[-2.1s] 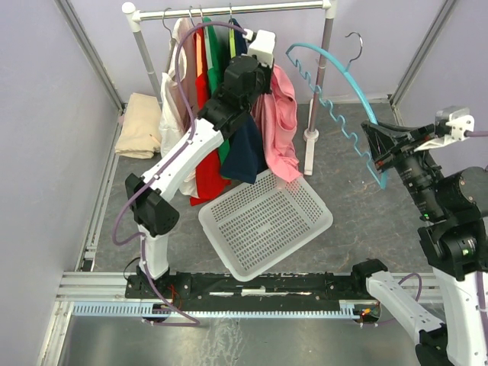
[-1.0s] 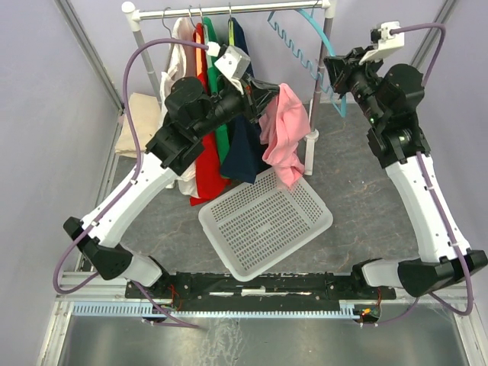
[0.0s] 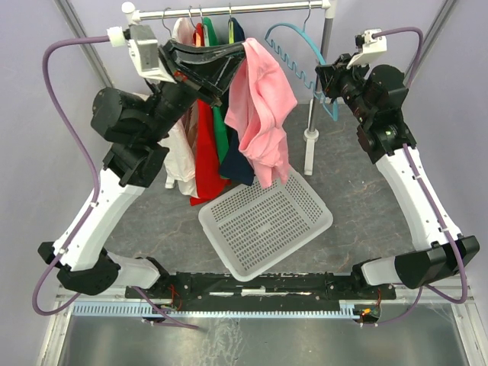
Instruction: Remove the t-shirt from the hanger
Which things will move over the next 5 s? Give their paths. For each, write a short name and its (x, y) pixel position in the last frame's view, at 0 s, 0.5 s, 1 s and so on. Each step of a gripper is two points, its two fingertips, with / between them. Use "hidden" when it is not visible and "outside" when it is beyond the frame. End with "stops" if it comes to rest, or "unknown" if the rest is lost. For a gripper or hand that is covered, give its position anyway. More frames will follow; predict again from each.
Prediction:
pink t-shirt: (260, 111) (251, 116) (262, 150) (263, 175) (264, 201) (265, 226) stops
light blue hanger: (306, 63) (306, 63) (306, 64) (304, 64) (301, 64) (298, 64) (301, 65) (296, 63) (299, 55) stops
robot's left gripper: (250, 44)/(250, 44) (248, 32)/(248, 32) (264, 43)/(264, 43) (285, 92)/(285, 92) (276, 115)/(278, 118) (266, 112)/(278, 125) (230, 84)/(253, 89) (195, 78)/(222, 77) (189, 81)/(216, 81) stops
robot's right gripper: (320, 67)/(322, 67) (320, 68)/(322, 68) (321, 69)/(324, 68) (317, 67)/(337, 64) (326, 65)/(350, 60) (325, 70)/(350, 66) (330, 74)/(353, 68) (269, 75)/(289, 65) (224, 84)/(245, 75) (225, 79)/(244, 74) (239, 73)/(248, 71)

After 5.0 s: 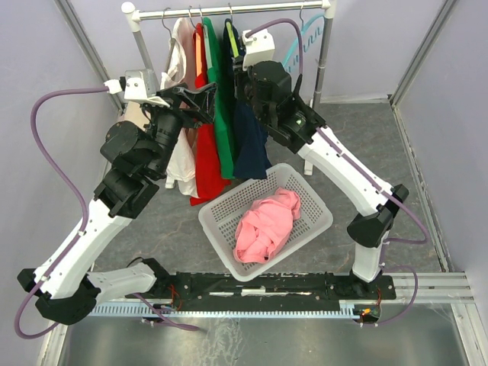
light blue hanger: (299, 52) (300, 51) (301, 52) (301, 52) (301, 55) (302, 58) (302, 59) (303, 59) (304, 59) (305, 59) (308, 58)
navy t-shirt: (246, 112) (251, 109) (252, 109) (255, 107) (261, 107) (271, 119) (285, 132) (293, 138) stops
lime green hanger: (236, 61) (241, 59) (242, 59) (246, 58) (255, 56) (264, 73) (282, 83) (294, 85) stops
robot's left gripper: (188, 83)/(215, 83) (188, 83)/(216, 83) (188, 82)/(215, 82) (190, 82)/(218, 82) (199, 83)/(227, 83) (208, 79)/(235, 79) (229, 65)/(255, 67) (255, 64)/(278, 70) (261, 59)/(277, 63) (272, 59)/(272, 59) (290, 75)/(290, 75)
robot's right gripper: (239, 73)/(247, 71) (242, 70)/(253, 68) (244, 67)/(246, 66) (246, 64)/(248, 64) (260, 63)/(262, 62) (269, 83)/(271, 83) (299, 103)/(301, 102) (317, 115)/(319, 114) (315, 119)/(317, 118) (316, 120)/(318, 119) (308, 114)/(310, 113)

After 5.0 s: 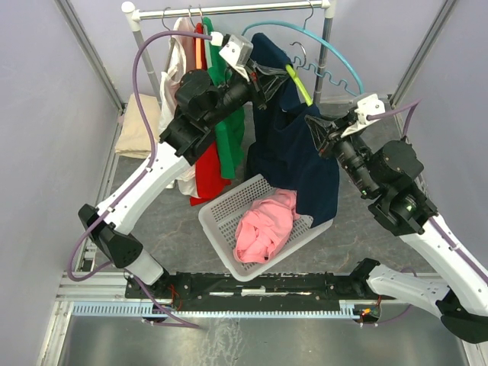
light blue hanger: (308, 58) (307, 58) (305, 58) (307, 58) (307, 59) (306, 60) (303, 61) (300, 61) (299, 61) stops
navy t-shirt: (293, 140) (293, 140) (294, 140) (291, 142) (291, 144) (290, 145) (289, 144) (286, 136) (282, 130) (279, 126) (275, 122)
lime green hanger: (291, 85) (291, 84) (292, 85) (283, 90) (281, 92) (279, 93) (277, 91) (273, 85) (267, 77) (260, 71) (257, 67)
robot's left gripper: (290, 74)/(290, 74) (292, 86)/(293, 86) (271, 74)/(285, 90) (277, 61)/(293, 79) (283, 67)/(294, 79) (289, 74)/(291, 75) (280, 64)/(280, 64) (275, 47)/(275, 47) (266, 35)/(266, 35) (258, 30)/(258, 30) (249, 20)/(249, 20)
robot's right gripper: (308, 114)/(310, 114) (309, 112)/(311, 111) (309, 114)/(311, 113) (300, 119)/(302, 118) (297, 121)/(299, 120) (297, 121)/(299, 120) (295, 118)/(312, 109) (312, 124)/(335, 112) (324, 131)/(346, 121) (317, 134)/(333, 126) (316, 141)/(321, 138)

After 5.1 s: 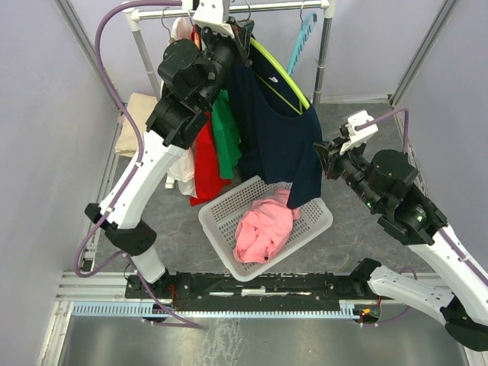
navy t-shirt: (274, 121) (271, 118) (268, 120) (266, 121) (264, 120) (262, 121) (263, 130) (263, 131) (268, 136) (269, 139) (270, 141)
lime green hanger: (257, 66) (259, 67) (265, 72) (267, 76) (268, 75) (269, 76) (271, 89) (271, 92) (279, 104) (284, 111) (287, 114)
robot's left gripper: (250, 20)/(250, 20) (251, 23)/(251, 23) (251, 22)/(251, 22) (267, 47)/(267, 47) (266, 53)/(266, 53) (257, 30)/(257, 30) (258, 49)/(258, 49) (262, 50)/(262, 50) (281, 67)/(281, 67) (290, 76)/(290, 76) (293, 80)/(293, 80)
robot's right gripper: (316, 142)/(316, 142) (316, 144)/(316, 144) (318, 152)/(318, 152) (316, 145)/(332, 146) (325, 139)/(343, 141) (319, 143)/(340, 144) (328, 140)/(350, 142) (338, 135)/(360, 138) (344, 101)/(369, 99) (287, 115)/(309, 105) (287, 122)/(307, 112)

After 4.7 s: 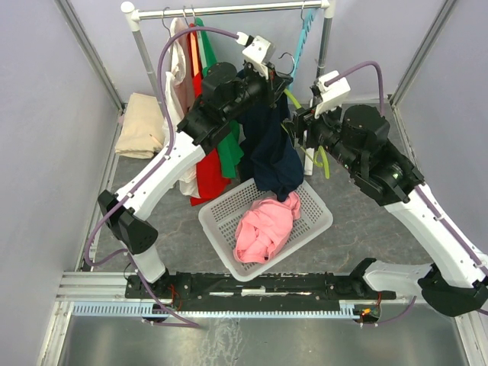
navy t-shirt: (270, 141) (270, 141) (270, 141) (270, 139) (272, 134) (273, 131) (273, 130) (272, 130) (272, 128) stops
lime green hanger: (287, 114) (287, 114) (288, 114) (292, 114) (298, 113) (302, 112) (301, 112) (303, 112) (308, 110) (312, 109) (316, 109)
robot's left gripper: (292, 79)/(292, 79) (293, 80)/(293, 80) (291, 75)/(291, 75) (289, 75)/(292, 77) (273, 76)/(289, 87) (273, 88)/(288, 99) (281, 90)/(295, 102) (288, 96)/(288, 96) (287, 95)/(287, 95) (273, 68)/(273, 68) (270, 58)/(270, 58)
robot's right gripper: (286, 121)/(306, 111) (293, 122)/(311, 113) (299, 121)/(305, 118) (301, 122)/(302, 121) (309, 122)/(311, 122) (314, 120)/(316, 119) (312, 121)/(314, 120) (312, 121)/(314, 120) (314, 122)/(316, 122) (321, 125)/(323, 124) (333, 129)/(335, 128)

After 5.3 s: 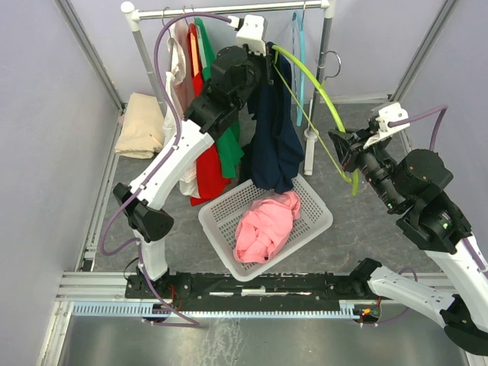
navy t-shirt: (272, 124) (272, 122) (267, 121) (264, 120) (262, 125) (261, 133) (261, 139) (260, 143) (259, 141) (250, 127) (234, 115)
lime green hanger: (319, 109) (318, 108) (318, 110) (322, 109) (321, 101) (304, 88) (285, 74) (281, 64) stops
robot's left gripper: (268, 55)/(268, 55) (267, 50)/(267, 50) (253, 56)/(253, 56) (245, 54)/(245, 54) (243, 57)/(243, 57) (252, 72)/(252, 72) (261, 86)/(261, 86) (260, 93)/(260, 93) (258, 89)/(258, 89) (239, 57)/(239, 57) (219, 32)/(219, 32)
robot's right gripper: (331, 130)/(333, 129) (332, 129)/(334, 129) (334, 127)/(336, 127) (335, 127)/(337, 126) (345, 123)/(347, 122) (312, 108)/(314, 107) (293, 82)/(295, 81) (292, 68)/(294, 68) (290, 66)/(292, 66) (287, 69)/(289, 69) (284, 72)/(300, 70)

